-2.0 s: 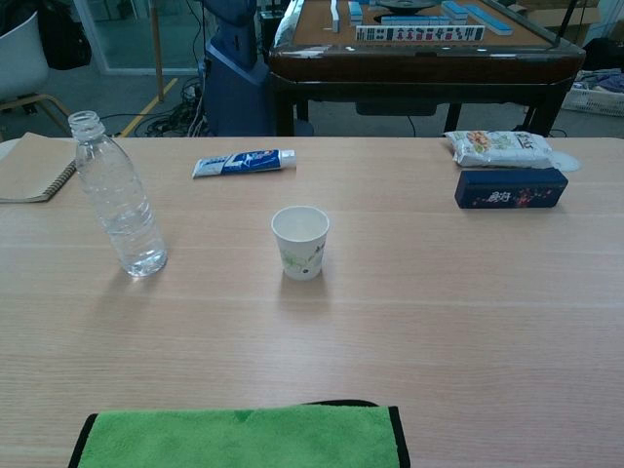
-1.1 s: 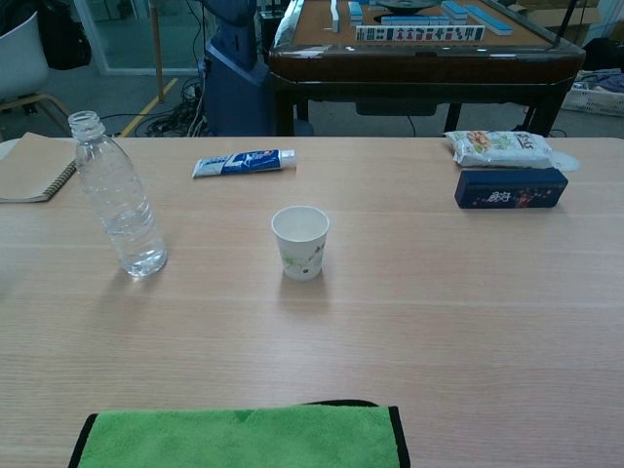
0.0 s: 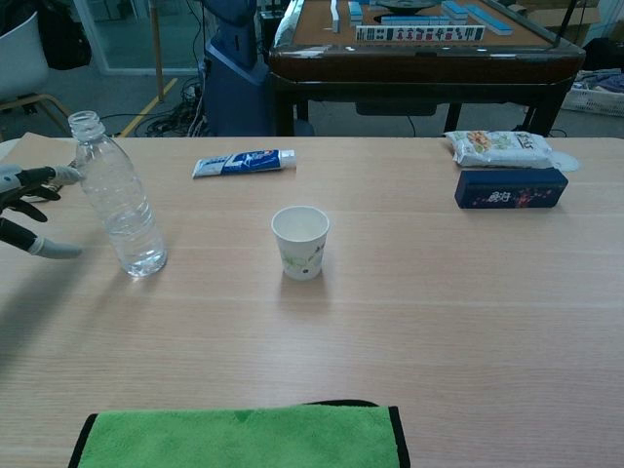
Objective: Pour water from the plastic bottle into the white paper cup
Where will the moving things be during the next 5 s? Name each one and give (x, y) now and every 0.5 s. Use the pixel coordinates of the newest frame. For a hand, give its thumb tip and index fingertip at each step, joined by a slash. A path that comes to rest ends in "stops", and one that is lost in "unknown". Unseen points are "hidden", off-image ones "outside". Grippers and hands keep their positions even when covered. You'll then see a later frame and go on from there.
clear plastic bottle: (118, 199) (118, 199) (121, 198) (127, 198) (128, 198) (132, 197) (137, 198) (141, 201) (141, 202) (143, 198) (159, 185)
five-fingered robot hand: (81, 252)/(83, 175) (103, 245)/(101, 175) (133, 244)/(126, 177) (146, 236)/(135, 177) (156, 234)/(141, 180) (164, 229)/(149, 182) (172, 224)/(158, 191) (171, 222)/(158, 195) (172, 219)/(157, 195) (174, 214)/(158, 187) (187, 213)/(174, 170)

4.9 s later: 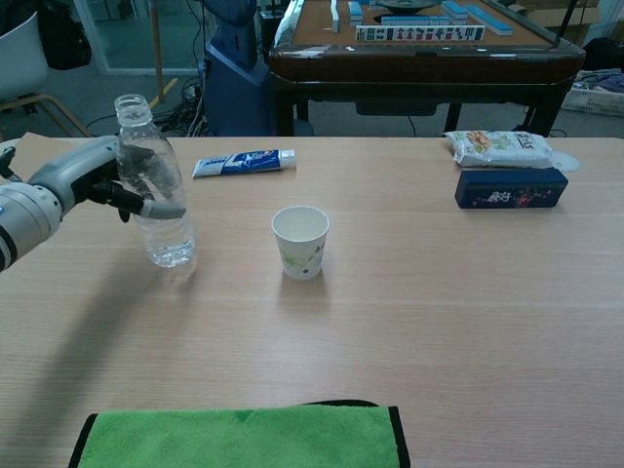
clear plastic bottle: (155, 184) (173, 190) (184, 195) (193, 201) (202, 206) (214, 204) (225, 197) (225, 190) (223, 184) (223, 179) (225, 175)
five-fingered robot hand: (185, 210)/(170, 170) (194, 223)/(188, 170) (197, 228)/(201, 172) (199, 234)/(214, 177) (204, 239)/(225, 183) (213, 235)/(238, 182) (220, 229)/(247, 177) (217, 220)/(248, 170) (215, 213)/(248, 165) (214, 207)/(249, 161) (215, 203)/(251, 157)

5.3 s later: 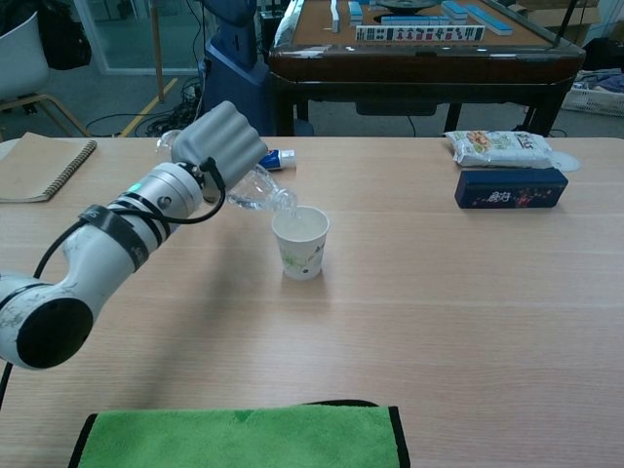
clear plastic bottle: (225, 174) (221, 175) (217, 182) (214, 199) (195, 192) (170, 179) (142, 160) (123, 162) (108, 169) (93, 179) (80, 190)
five-fingered robot hand: (215, 201)/(253, 156) (213, 202)/(249, 157) (211, 210)/(244, 163) (215, 229)/(234, 175) (206, 221)/(211, 164) (190, 206)/(182, 150) (173, 182)/(150, 138) (157, 180)/(135, 147) (144, 183)/(120, 156) (129, 192)/(105, 166) (117, 202)/(93, 176)

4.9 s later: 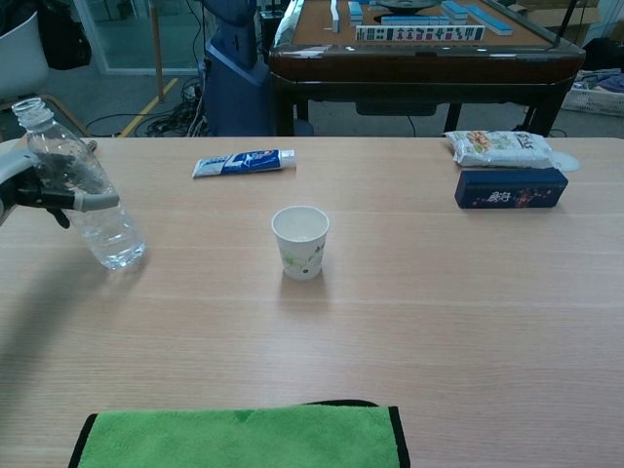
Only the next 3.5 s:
clear plastic bottle: (81, 188) (78, 198) (79, 198) (79, 204) stops
five-fingered robot hand: (118, 200)/(94, 175) (111, 211)/(92, 182) (107, 213)/(89, 177) (105, 217)/(83, 172) (85, 220)/(68, 165) (55, 226)/(43, 169) outside outside

